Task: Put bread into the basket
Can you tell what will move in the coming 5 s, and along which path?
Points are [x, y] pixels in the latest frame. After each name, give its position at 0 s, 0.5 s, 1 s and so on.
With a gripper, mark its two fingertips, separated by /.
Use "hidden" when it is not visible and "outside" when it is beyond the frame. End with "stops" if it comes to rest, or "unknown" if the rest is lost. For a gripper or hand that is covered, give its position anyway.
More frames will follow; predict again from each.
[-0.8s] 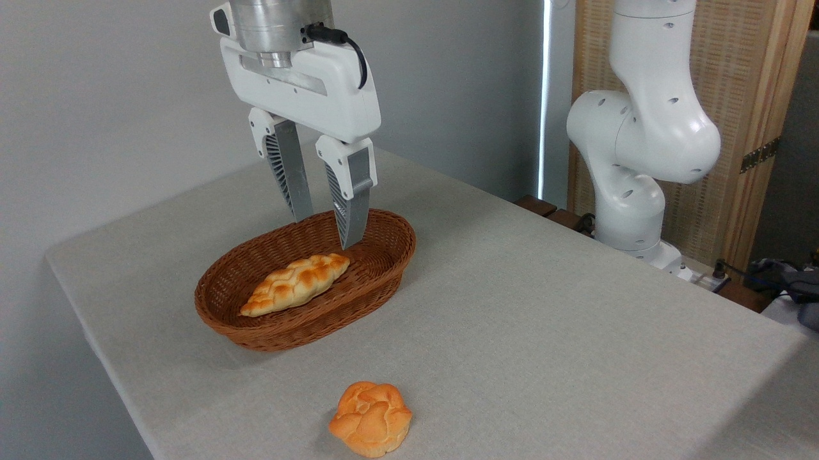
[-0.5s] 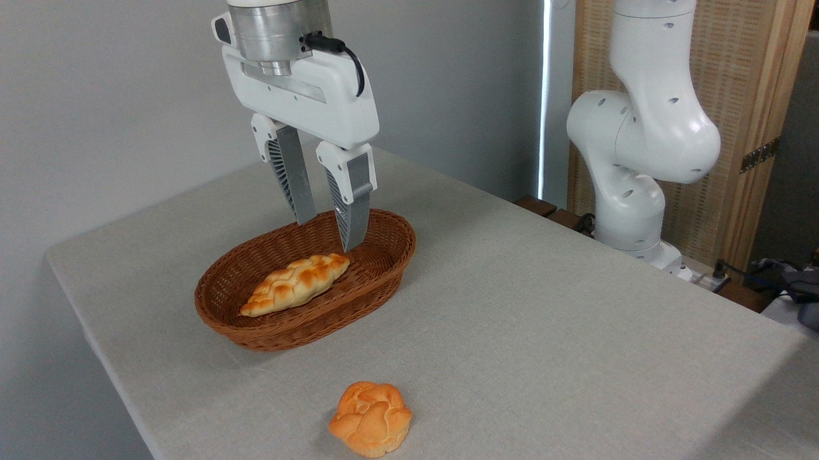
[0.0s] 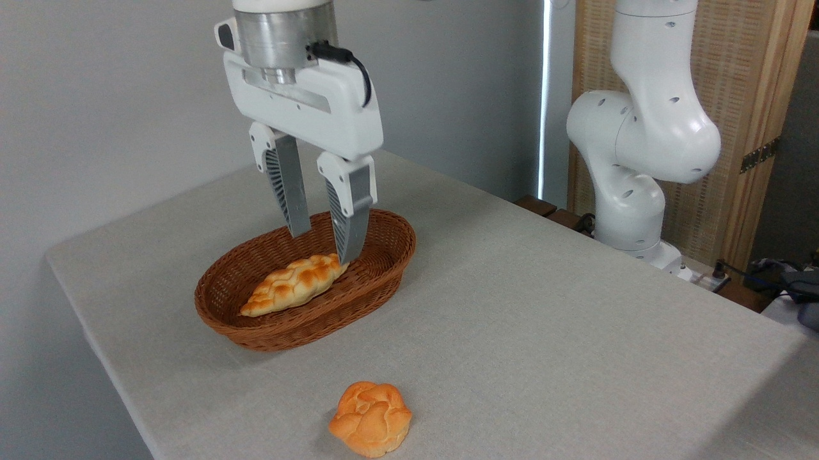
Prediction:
round orange bread roll: [371, 419] [371, 419] [370, 419] [369, 419] [369, 419] [352, 392] [335, 365] [297, 322] [265, 292] [261, 304] [261, 304]
robot gripper: [299, 235]/[347, 263] [330, 318]/[383, 348] [337, 348]/[389, 380] [344, 378]/[395, 411] [351, 408]/[402, 443] [340, 380]/[379, 410] [329, 353]/[356, 376] [294, 312]/[318, 334] [264, 279]/[288, 302] [260, 273]/[292, 300] [278, 257]/[314, 282]

